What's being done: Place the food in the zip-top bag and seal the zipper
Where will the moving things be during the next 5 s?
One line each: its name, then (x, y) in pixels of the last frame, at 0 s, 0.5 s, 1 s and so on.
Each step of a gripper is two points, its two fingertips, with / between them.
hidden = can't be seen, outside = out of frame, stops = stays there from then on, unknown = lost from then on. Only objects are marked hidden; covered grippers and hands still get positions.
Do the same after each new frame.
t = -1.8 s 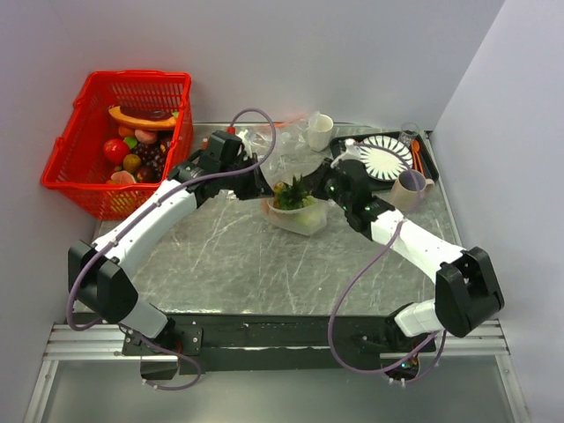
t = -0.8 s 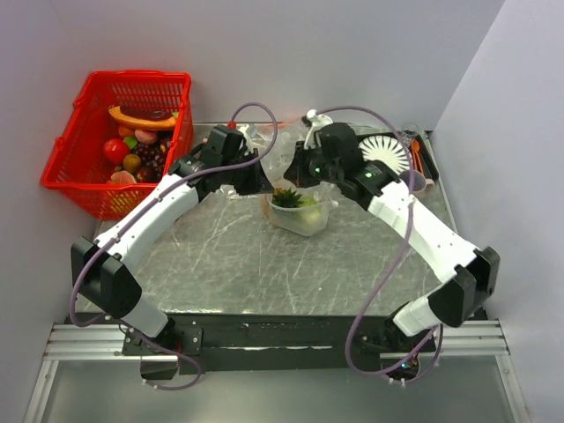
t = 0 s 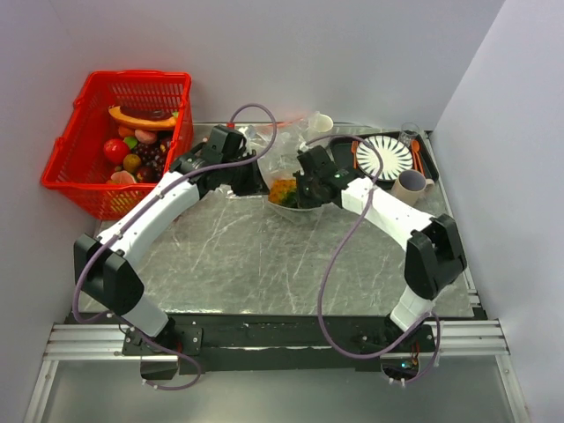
clear dotted zip-top bag: (293, 196) (292, 194) (291, 193) (295, 204) (297, 215) (296, 213) (294, 210) (297, 213) (303, 222) (297, 220) (296, 218)
toy pineapple: (285, 193) (281, 190) (281, 189) (281, 206) (279, 220) (278, 220) (278, 214) (288, 213) (299, 219) (294, 216) (293, 215)
pale green cabbage: (305, 210) (304, 208) (303, 207) (304, 225) (305, 240) (304, 239) (302, 236) (315, 234) (330, 241) (320, 246) (317, 246)
robot's left gripper: (268, 191)/(268, 191) (269, 186)/(269, 186) (270, 187)/(270, 187) (269, 186)/(269, 186) (269, 185)/(269, 185) (267, 185)/(267, 185) (265, 182)/(265, 182) (235, 163)/(262, 158) (126, 134)/(155, 117) (123, 169)/(149, 154) (135, 179)/(157, 165)
robot's right gripper: (300, 205)/(300, 205) (297, 194)/(298, 194) (292, 212)/(292, 212) (297, 190)/(310, 187) (307, 189)/(325, 186) (319, 193)/(338, 191) (321, 188)/(326, 187) (317, 190)/(317, 190) (308, 206)/(308, 206) (300, 201)/(300, 201) (298, 200)/(298, 200)

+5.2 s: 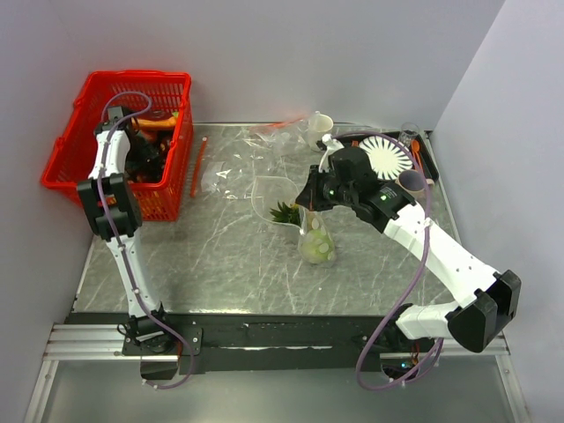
clear dotted zip-top bag: (295, 218) (295, 218) (295, 218) (294, 217) (298, 216) (305, 213) (312, 214) (313, 218) stops
toy pineapple: (293, 215) (293, 215) (292, 215) (291, 215) (293, 211) (301, 212) (304, 217) stops
pale green cabbage: (316, 246) (316, 247) (316, 247) (316, 246) (313, 244) (312, 243) (318, 242) (326, 241) stops
dark red apple: (146, 175) (148, 171) (147, 146) (202, 140) (267, 160) (300, 186) (312, 209) (319, 218) (322, 221) (324, 227) (325, 233)
robot's left gripper: (135, 180)/(154, 167) (138, 168)/(146, 162) (132, 145)/(142, 137) (176, 118)/(185, 111) (274, 164)/(282, 161) (294, 179)/(302, 177) (308, 203)/(317, 203) (307, 211)/(329, 216) (300, 190)/(310, 192) (314, 205)/(314, 205) (320, 217)/(320, 217)
robot's right gripper: (297, 200)/(297, 200) (297, 201)/(297, 201) (298, 200)/(298, 200) (292, 200)/(292, 200) (296, 190)/(296, 190) (315, 190)/(315, 190) (325, 190)/(325, 190) (328, 188)/(328, 188) stops

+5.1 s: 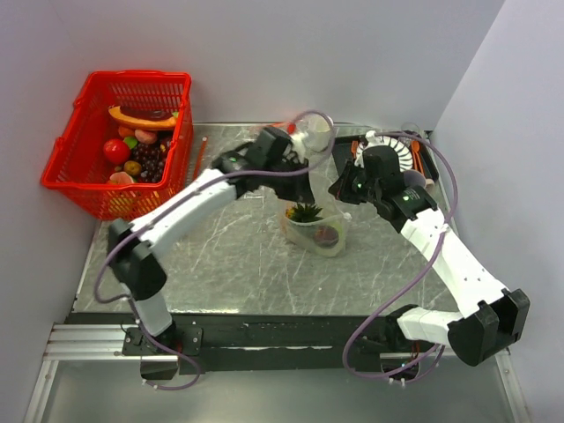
robot's left gripper: (311, 201)/(314, 201) (227, 159)/(256, 155) (145, 141)/(176, 125) (117, 147)/(144, 127) (121, 153)/(146, 135) (117, 162)/(138, 145) (116, 173)/(135, 156) (122, 169)/(132, 160) (124, 165)/(131, 158) (123, 167)/(140, 148) (132, 172)/(139, 167)

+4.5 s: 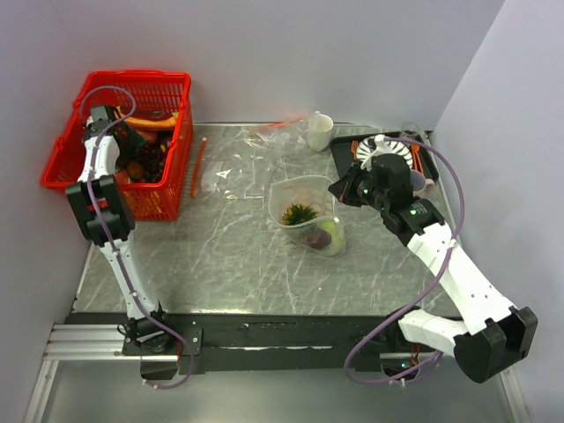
round yellow-brown fruit: (135, 170) (137, 172) (137, 167) (134, 152) (131, 126) (192, 135) (273, 161) (315, 185) (323, 215) (324, 219) (321, 220)
robot's left gripper: (125, 167)/(142, 149) (132, 171)/(137, 167) (127, 156)/(133, 152) (124, 151)/(130, 147) (119, 121)/(126, 115) (217, 129)/(223, 125) (290, 153)/(296, 151) (310, 176)/(318, 174) (306, 184)/(332, 186) (214, 140)/(242, 133) (112, 149)/(140, 127)

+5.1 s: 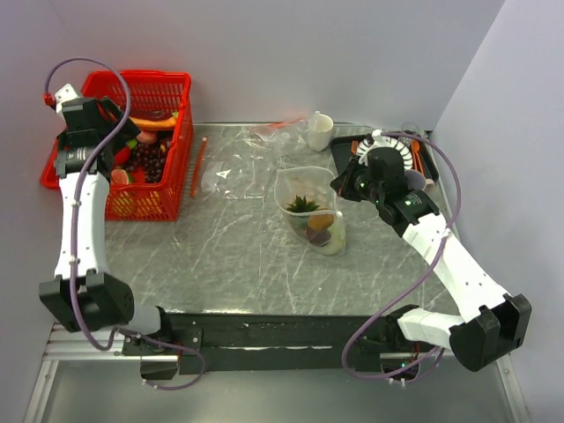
watermelon slice: (119, 180) (119, 180) (119, 180) (119, 180) hidden (115, 173) (116, 177) hidden (114, 177) (150, 149) (208, 110)
robot's left gripper: (105, 150)/(131, 127) (127, 181)/(151, 164) (113, 190)/(136, 175) (111, 184)/(135, 171) (119, 182)/(126, 177) (103, 145)/(109, 140) (92, 143)/(117, 123) (115, 182)/(134, 169) (122, 184)/(123, 184) (100, 130)/(101, 129) (208, 116)/(209, 116)
robot's right gripper: (333, 183)/(333, 183) (329, 185)/(329, 185) (328, 188)/(328, 188) (326, 189)/(326, 189) stops

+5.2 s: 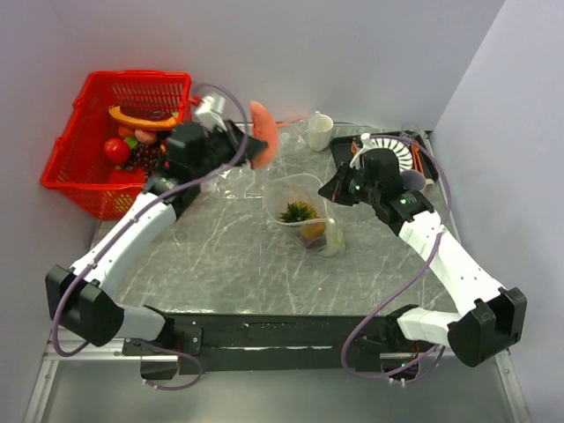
round yellow-brown fruit: (313, 228) (314, 226) (316, 225) (317, 222) (317, 220) stops
watermelon slice: (263, 135) (297, 178) (307, 198) (306, 201) (305, 204) (303, 206) (301, 208) (300, 208) (307, 228) stops
robot's left gripper: (263, 143)/(264, 143) (294, 186)/(294, 187) (305, 205)/(308, 210) (294, 205)/(295, 211) (294, 186)/(294, 210) (285, 167)/(294, 202) (289, 166)/(304, 173) (296, 182)/(296, 182) (303, 200)/(303, 200) (298, 189)/(303, 191) (238, 179)/(268, 177)

